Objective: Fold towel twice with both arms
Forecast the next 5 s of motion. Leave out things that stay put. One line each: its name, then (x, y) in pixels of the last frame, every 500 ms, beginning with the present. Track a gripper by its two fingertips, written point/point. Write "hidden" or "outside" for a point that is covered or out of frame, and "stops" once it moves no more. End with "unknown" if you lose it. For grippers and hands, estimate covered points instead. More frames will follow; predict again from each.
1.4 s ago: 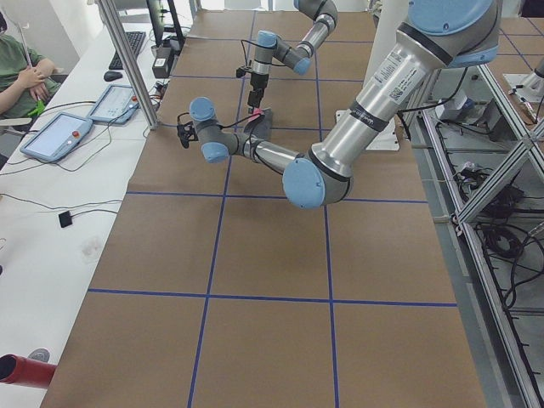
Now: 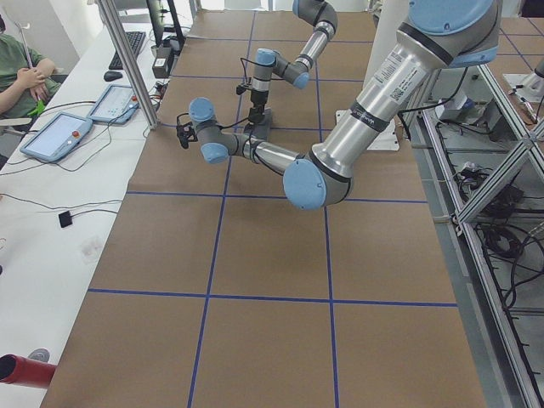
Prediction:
robot's right gripper: (251, 129)/(257, 122) (241, 121)/(248, 115) (232, 107)/(239, 101) (231, 100)/(239, 95) (250, 98)/(257, 92) (266, 106)/(272, 99) (269, 111)/(275, 104) (266, 114)/(271, 107) (264, 114)/(268, 109) (266, 112)/(267, 111) (268, 106)/(268, 106)

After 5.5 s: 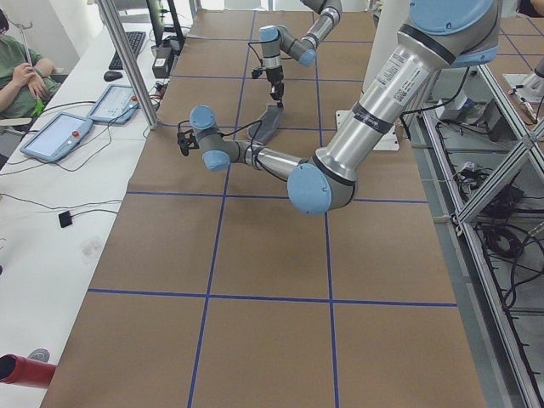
grey and pink towel: (265, 126) (273, 131) (280, 135) (284, 138) (284, 138) (284, 138) (283, 137) (283, 137) (281, 136) stops
robot's left gripper: (213, 163)/(208, 144) (213, 165)/(208, 145) (213, 165)/(208, 146) (213, 165)/(207, 146) (212, 165)/(207, 146) (213, 165)/(207, 146) (214, 167)/(208, 148) (214, 168)/(209, 149) (215, 168)/(209, 149) (222, 159)/(216, 139) (252, 141)/(244, 122)
robot's right gripper: (281, 107)/(281, 107) (297, 119)/(297, 119) (296, 127)/(296, 127) (294, 129)/(297, 124) (283, 129)/(288, 122) (268, 133)/(273, 128) (261, 131)/(266, 126) (256, 130)/(261, 124) (246, 121)/(252, 116) (232, 97)/(239, 94) (224, 72)/(231, 70)

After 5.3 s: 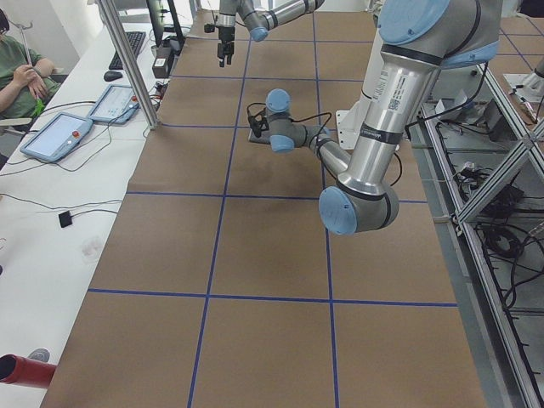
grey and pink towel: (277, 134) (277, 134) (277, 134) (277, 134) (277, 134) (277, 133) (274, 132) (267, 132) (263, 134) (259, 136) (256, 138)
robot's left gripper: (276, 139)/(268, 121) (301, 144)/(293, 127) (303, 147)/(296, 130) (302, 146)/(297, 135) (301, 143)/(298, 136) (300, 133)/(299, 132) (291, 122)/(291, 121) (268, 123)/(268, 122) (257, 125)/(256, 124) (256, 127)/(256, 127) (251, 131)/(250, 131)

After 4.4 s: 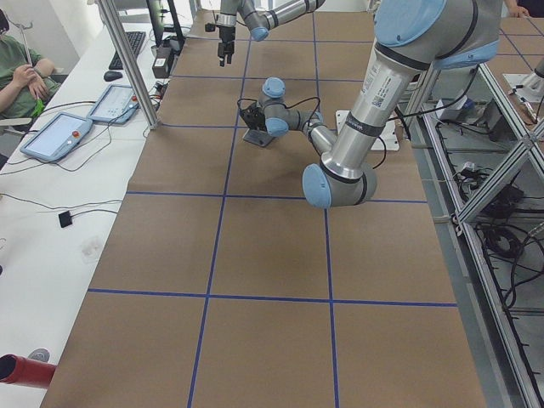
robot's left gripper: (256, 127)/(256, 126) (252, 129)/(252, 129) (249, 135)/(248, 135) (246, 139)/(246, 139) (246, 142)/(240, 133) (247, 142)/(236, 128) (241, 141)/(230, 127) (233, 143)/(222, 129) (232, 135)/(220, 120) (243, 128)/(231, 113) (256, 135)/(244, 122)

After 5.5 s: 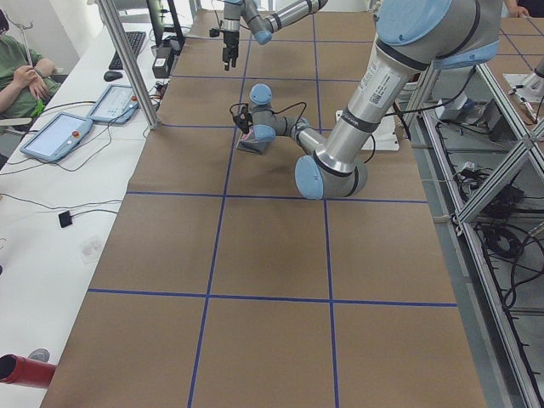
robot's left gripper: (260, 132)/(248, 118) (250, 123)/(239, 108) (216, 147)/(210, 127) (192, 180)/(192, 161) (187, 220)/(196, 200) (201, 237)/(211, 216) (209, 263)/(217, 238) (219, 277)/(228, 249) (232, 300)/(239, 270) (230, 301)/(238, 271) (229, 297)/(237, 267)
robot's right gripper: (228, 70)/(234, 67) (226, 64)/(232, 62) (225, 53)/(228, 49) (228, 38)/(228, 30) (239, 28)/(238, 19) (244, 23)/(244, 14) (250, 11)/(251, 4) outside outside outside (275, 1)/outside

